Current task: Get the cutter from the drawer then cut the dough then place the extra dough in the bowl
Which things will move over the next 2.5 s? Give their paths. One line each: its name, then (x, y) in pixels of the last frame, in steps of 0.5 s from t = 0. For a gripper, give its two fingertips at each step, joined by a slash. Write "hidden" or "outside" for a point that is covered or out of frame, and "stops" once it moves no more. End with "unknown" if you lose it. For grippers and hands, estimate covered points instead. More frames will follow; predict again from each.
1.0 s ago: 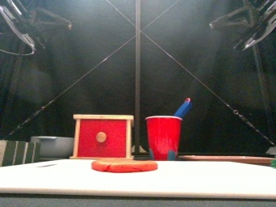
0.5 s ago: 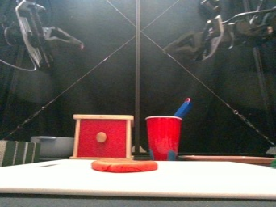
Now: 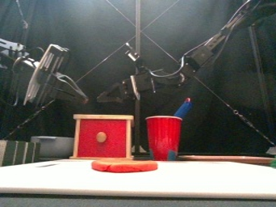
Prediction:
left gripper: (88, 99)/(86, 102) (101, 121)/(99, 124) (105, 126)/(97, 136) (108, 132)/(96, 146) (110, 137)/(103, 147) (110, 137)/(102, 147)
right gripper: (97, 99)/(98, 101) (94, 113)/(95, 115) stops

